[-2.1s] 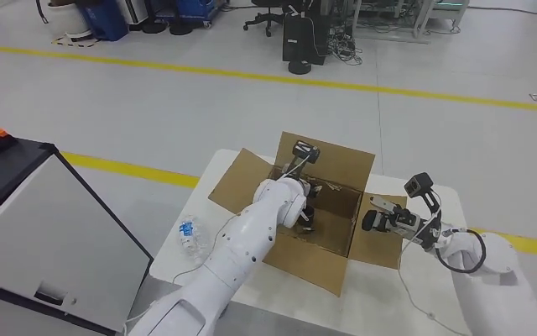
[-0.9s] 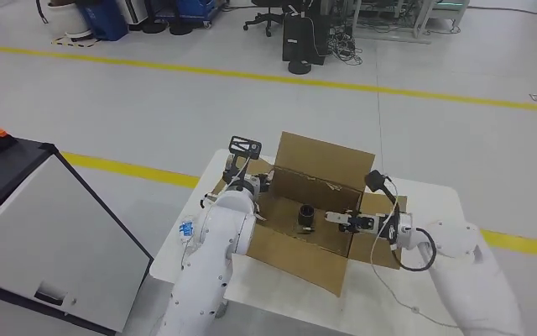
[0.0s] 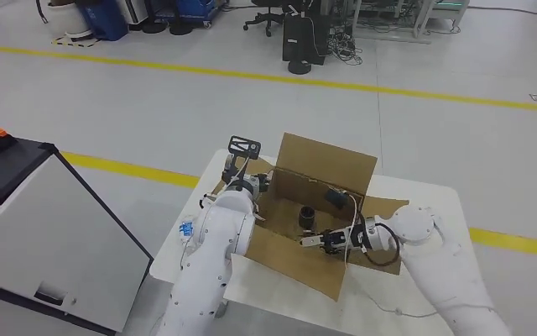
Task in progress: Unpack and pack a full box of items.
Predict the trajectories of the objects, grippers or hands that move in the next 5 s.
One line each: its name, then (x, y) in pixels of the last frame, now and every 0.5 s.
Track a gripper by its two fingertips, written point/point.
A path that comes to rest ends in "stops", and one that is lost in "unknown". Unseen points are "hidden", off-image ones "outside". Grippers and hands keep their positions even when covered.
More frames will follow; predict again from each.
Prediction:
open cardboard box: (309, 215) (311, 222) (314, 230) (319, 236) (323, 241) stops
black cylindrical pipe fitting: (306, 218) (310, 225) (312, 231) (316, 236) (319, 240) (319, 240) (319, 240) (319, 240) (319, 240) hidden hidden
small brass valve: (306, 234) (308, 241) (313, 247) (317, 252) (321, 256) (321, 256) (321, 256) (321, 256) (321, 256) hidden hidden
left gripper: (231, 156)/(271, 172) (231, 156)/(271, 172) (231, 156)/(271, 172) (231, 156)/(272, 172) (231, 156)/(272, 172) (235, 157)/(274, 176) (266, 171)/(294, 204) (302, 195)/(320, 236) (307, 200)/(322, 241) (320, 225)/(330, 262) (314, 225)/(328, 257)
right gripper: (300, 243)/(321, 248) (310, 256)/(332, 264) (320, 266)/(340, 272) (333, 276)/(352, 276) (359, 270)/(366, 267) (416, 218)/(394, 232) (438, 200)/(405, 223) (429, 200)/(399, 224) stops

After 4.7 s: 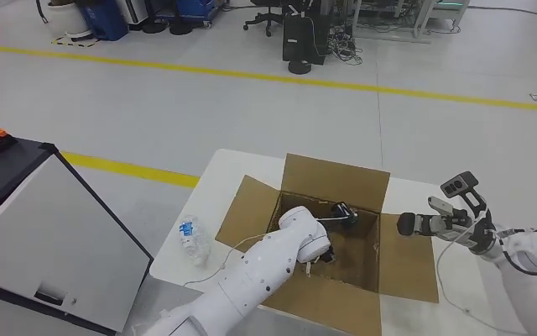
left gripper: (319, 224)/(331, 259) (310, 225)/(326, 256) (310, 233)/(322, 261) (314, 239)/(322, 264) (317, 242)/(326, 263) (320, 238)/(328, 259) (323, 235)/(330, 255) (317, 236)/(323, 257) (310, 238)/(315, 260) (315, 245)/(318, 266) (317, 248)/(318, 266)

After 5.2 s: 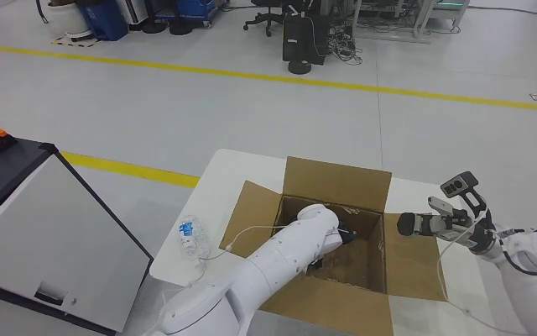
left gripper: (316, 248)/(318, 265) (314, 254)/(315, 265) (318, 251)/(319, 262) (322, 249)/(324, 259) (325, 247)/(327, 257) (325, 248)/(327, 259) (325, 249)/(330, 259) (326, 241)/(334, 250) (322, 238)/(331, 244) (322, 238)/(331, 244) (325, 233)/(334, 238)

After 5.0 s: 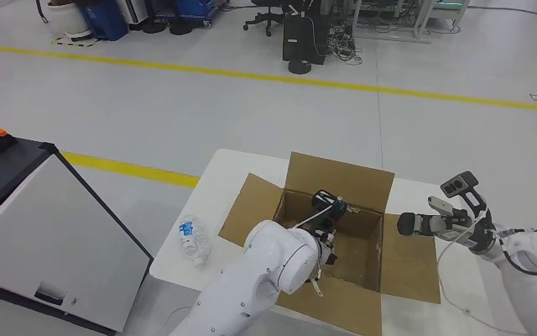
small brass valve: hidden hidden (303, 211) (298, 208) (286, 202) (261, 204) (233, 211) (226, 215) (195, 217) (199, 220) hidden
left gripper: (325, 233)/(334, 238) (307, 219)/(318, 225) (296, 210)/(308, 217) (291, 207)/(304, 214) (279, 201)/(293, 207) (254, 204)/(268, 209) (227, 213)/(240, 216) (219, 217)/(233, 218) (189, 220)/(203, 219) (193, 222)/(206, 222) (198, 222)/(211, 223)

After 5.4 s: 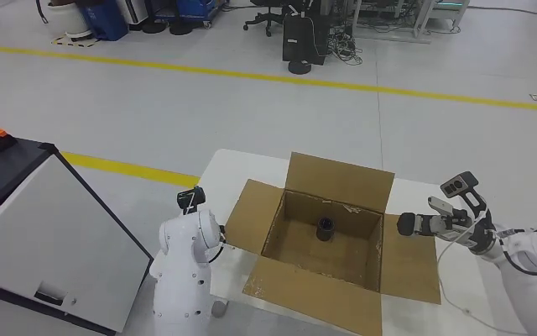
left gripper: (201, 222)/(214, 224) (198, 216)/(210, 219) (198, 216)/(211, 219) (202, 218)/(214, 222) (205, 220)/(216, 224) (209, 223)/(221, 227) (211, 224)/(223, 228) (209, 223)/(227, 229) (206, 220)/(230, 228) (195, 215)/(224, 223) (175, 212)/(207, 215)

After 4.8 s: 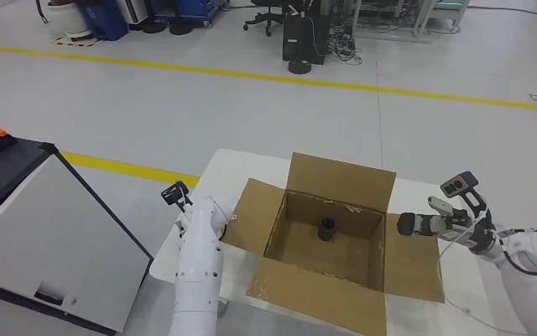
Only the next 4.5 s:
left gripper: (186, 212)/(218, 218) (157, 213)/(189, 209) (128, 213)/(160, 200) (102, 218)/(133, 194) (90, 231)/(119, 200) (90, 231)/(119, 199) (90, 231)/(119, 199) (90, 231)/(119, 199) (97, 215)/(139, 184) (115, 182)/(168, 163)
right gripper: (429, 200)/(399, 224) (429, 200)/(399, 224) (429, 200)/(399, 224) (429, 200)/(399, 224) (429, 200)/(399, 224) (429, 200)/(399, 224) (429, 200)/(399, 224) (418, 202)/(395, 224) (394, 204)/(384, 223) (382, 204)/(379, 222)

